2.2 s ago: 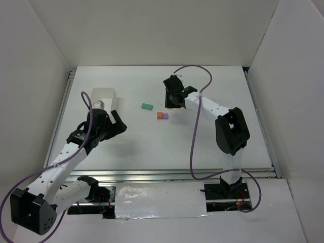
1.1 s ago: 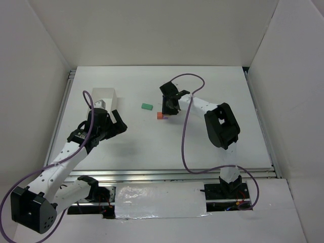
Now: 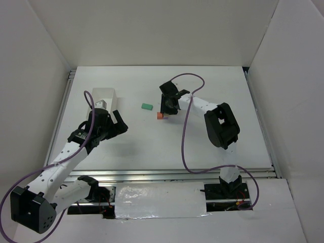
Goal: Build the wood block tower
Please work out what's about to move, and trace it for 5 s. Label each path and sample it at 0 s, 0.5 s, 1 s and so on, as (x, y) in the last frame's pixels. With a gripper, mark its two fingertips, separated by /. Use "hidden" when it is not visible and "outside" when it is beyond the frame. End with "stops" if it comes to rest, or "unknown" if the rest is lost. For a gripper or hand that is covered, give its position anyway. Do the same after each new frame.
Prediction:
green rectangular block: (147, 107) (147, 107) (147, 107) (147, 107) (147, 107) (147, 107) (147, 107) (147, 107) hidden hidden (162, 111)
left gripper: (105, 115)/(115, 110) (105, 115)/(115, 110) (106, 115)/(116, 111) (112, 112)/(122, 109) (128, 98)/(141, 97) (139, 89)/(153, 89) (141, 89)/(155, 90) (144, 90)/(153, 91) (150, 90)/(159, 91) (156, 91)/(165, 92) (158, 93)/(167, 94)
right gripper: (161, 113)/(170, 114) (160, 113)/(170, 114) (160, 113)/(170, 114) (163, 111)/(172, 113) (174, 109)/(183, 110) (182, 108)/(191, 109) (184, 109)/(192, 110) (184, 109)/(192, 110) (185, 111)/(194, 113) (186, 114)/(196, 116) (189, 115)/(198, 116)

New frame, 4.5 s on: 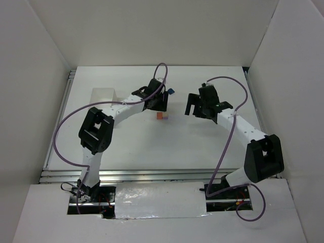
left gripper: (157, 91)/(166, 92) (158, 93)/(168, 94) (160, 95)/(170, 95) (161, 96)/(171, 96) (155, 93)/(168, 93) (138, 92)/(150, 91) (116, 100)/(128, 97) (112, 100)/(123, 97) stops
right gripper: (187, 114)/(196, 116) (189, 115)/(198, 116) (190, 115)/(198, 116) (190, 115)/(199, 116) (189, 112)/(198, 113) (186, 102)/(195, 103) (185, 96)/(194, 97) (188, 95)/(196, 97) (190, 95)/(197, 97) (188, 99)/(194, 101) (172, 102)/(180, 104)

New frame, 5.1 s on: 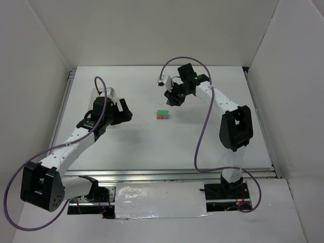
left gripper: (111, 102)/(122, 99) (111, 103)/(123, 100) (111, 104)/(123, 101) (111, 104)/(123, 101) (112, 104)/(123, 101) (112, 104)/(124, 102) (113, 104)/(124, 102) (113, 104)/(125, 102) (121, 98)/(133, 97) (147, 76)/(159, 76) (163, 77)/(174, 80)
right gripper: (168, 103)/(177, 105) (160, 109)/(169, 110) (161, 110)/(170, 111) (161, 110)/(170, 112) (161, 110)/(170, 112) (161, 110)/(170, 112) (161, 110)/(170, 112) (159, 111)/(170, 114) (163, 111)/(177, 115) (190, 113)/(201, 111) (195, 112)/(206, 109)

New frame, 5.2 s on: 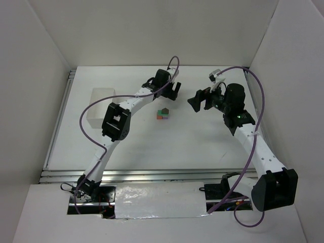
left gripper: (168, 79)/(179, 83) (168, 79)/(179, 82) (169, 77)/(179, 79) (166, 76)/(174, 77) (164, 77)/(171, 78) (166, 79)/(171, 80) (160, 84)/(167, 82) (150, 95)/(157, 92) (145, 105)/(153, 103) (149, 110)/(157, 107) (153, 112)/(160, 110)
right gripper: (195, 111)/(206, 109) (196, 112)/(206, 110) (197, 112)/(207, 110) (199, 112)/(209, 110) (200, 112)/(210, 110) (200, 112)/(210, 110) (199, 114)/(209, 111) (197, 116)/(207, 113) stops

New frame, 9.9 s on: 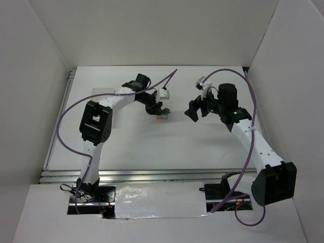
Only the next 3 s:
left gripper: (155, 115)/(161, 112) (156, 115)/(162, 112) (157, 116)/(162, 109) (152, 113)/(158, 105) (137, 106)/(147, 102) (119, 107)/(130, 105) (107, 117)/(118, 113)
right gripper: (195, 121)/(204, 116) (195, 121)/(204, 116) (195, 121)/(204, 116) (195, 120)/(204, 116) (196, 119)/(206, 117) (201, 124)/(211, 126) (205, 126)/(214, 130)

